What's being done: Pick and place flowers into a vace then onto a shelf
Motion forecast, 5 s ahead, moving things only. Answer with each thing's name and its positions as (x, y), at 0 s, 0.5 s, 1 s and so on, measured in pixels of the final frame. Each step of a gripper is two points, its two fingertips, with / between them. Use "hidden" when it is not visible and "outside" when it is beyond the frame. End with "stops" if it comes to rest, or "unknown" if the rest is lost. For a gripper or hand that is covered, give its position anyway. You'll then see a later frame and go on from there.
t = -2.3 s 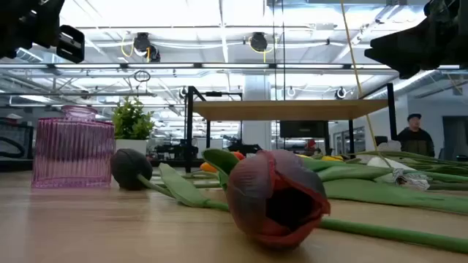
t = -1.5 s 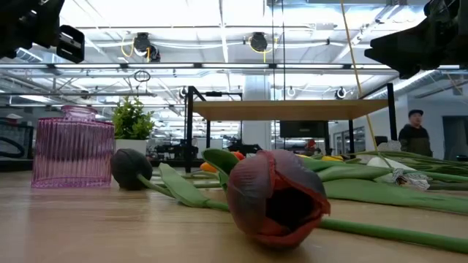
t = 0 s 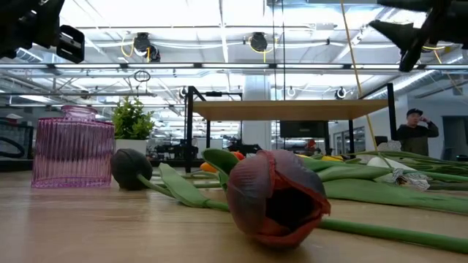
robot's right gripper: (374, 9)/(368, 28) outside/(375, 14) outside outside outside outside stops

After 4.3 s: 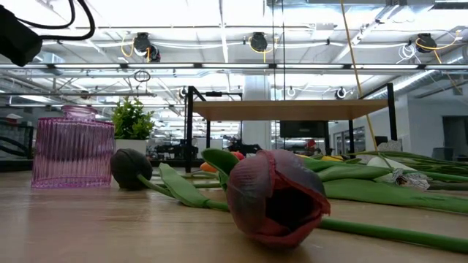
clear ribbed glass vase: hidden hidden hidden hidden hidden hidden hidden (70, 28) (200, 30) (221, 83) (221, 86)
robot's left gripper: outside outside outside outside outside outside outside (70, 9)/(72, 6) (199, 24)/(200, 22) (211, 74)/(212, 74) (214, 75)/(219, 74)

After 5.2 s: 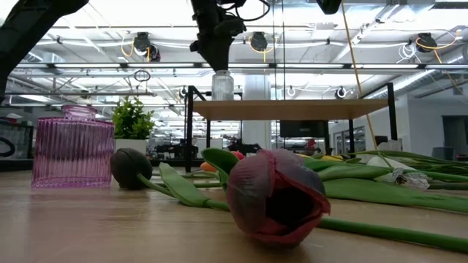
pink ribbed glass vase: (74, 149) (74, 149) (74, 149) (74, 149) (74, 149) (87, 149) (115, 150) (128, 150) (131, 149) (130, 148) (171, 104)
orange tulip: (274, 169) (274, 169) (274, 169) (274, 169) (274, 169) (275, 169) (289, 168) (307, 166) (308, 166) (308, 167) (300, 169)
black tulip: (227, 202) (227, 202) (227, 202) (227, 202) (227, 202) (230, 202) (237, 202) (240, 203) (242, 204) stops
white tulip: (329, 174) (329, 174) (329, 174) (329, 174) (329, 174) (334, 174) (349, 174) (360, 173) (362, 173) (362, 172) (358, 173)
yellow tulip: (347, 183) (347, 183) (347, 183) (347, 183) (347, 183) (349, 183) (358, 183) (368, 183) stops
robot's left gripper: (219, 74)/(224, 72) (212, 17)/(217, 11) outside outside outside outside stops
robot's right gripper: outside outside outside outside/(101, 8) (85, 58)/(97, 74) (104, 87)/(115, 100) (123, 61)/(132, 75) (137, 78)/(145, 90) (134, 85)/(142, 96) (139, 89)/(140, 96) (146, 73)/(146, 75)

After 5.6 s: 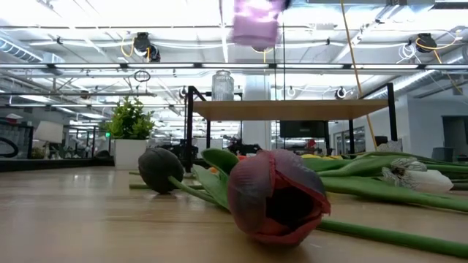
pink ribbed glass vase: (257, 19) (307, 53) (319, 85) (324, 86) (322, 86) (322, 86) (322, 86) (322, 86) (322, 86) (322, 86) hidden
orange tulip: (287, 171) (287, 171) (287, 171) (287, 171) (287, 171) (287, 171) (287, 171) (287, 171) (290, 170) (295, 169) (303, 105)
robot's left gripper: outside outside outside outside outside outside (205, 64)/(210, 47) (183, 55)/(194, 34) (161, 4)/outside outside outside
robot's right gripper: outside (308, 35)/(308, 36) (318, 73)/(319, 74) (324, 77)/(328, 79) (316, 37)/(321, 44) outside outside/(346, 8) outside/(313, 4) (265, 112)/(266, 121) (262, 151)/(263, 156) (261, 80)/(261, 80)

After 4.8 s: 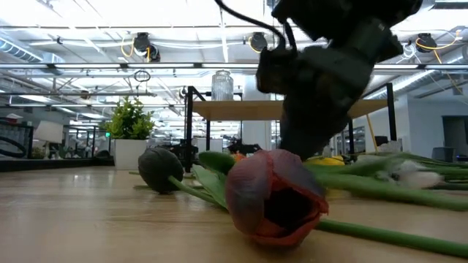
orange tulip: (298, 167) (310, 37) (327, 4) (320, 10) (312, 16) (306, 26) (299, 37) (295, 42) stops
black tulip: (244, 205) (239, 205) (239, 205) (239, 205) (239, 205) (239, 205) (239, 205) (239, 205) (240, 205) (244, 205) (254, 205)
white tulip: (348, 175) (350, 173) (350, 173) (350, 173) (350, 173) (350, 173) (350, 173) (350, 173) (350, 173) (355, 173) (362, 171)
robot's left gripper: outside outside outside outside outside outside outside (150, 9)/outside (119, 124)/(154, 103) (166, 171)/(194, 157) (192, 161)/(213, 149)
robot's right gripper: (265, 147)/(266, 148) outside outside outside outside (303, 5)/(310, 8) outside outside outside stops

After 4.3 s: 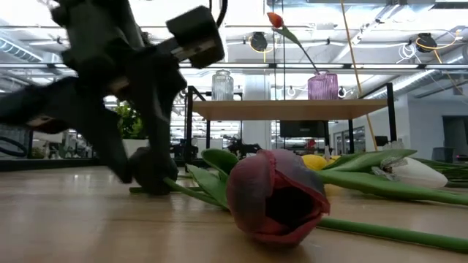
black tulip: (241, 205) (250, 205) (259, 205) (262, 204) (217, 183) (163, 125) (186, 43) (197, 7) (203, 9) (203, 18) (200, 17)
dark red tulip: (272, 196) (271, 192) (271, 188) (269, 188) (192, 179) (101, 168) (143, 178) (159, 182) stops
white tulip: (352, 173) (359, 172) (367, 170) (370, 169) (369, 170) (366, 171) stops
robot's left gripper: (132, 179)/(165, 165) (189, 169)/(210, 159) (196, 161)/(217, 150) (197, 185)/(218, 176) (199, 188)/(200, 188) (214, 75)/(214, 75) outside outside outside outside outside

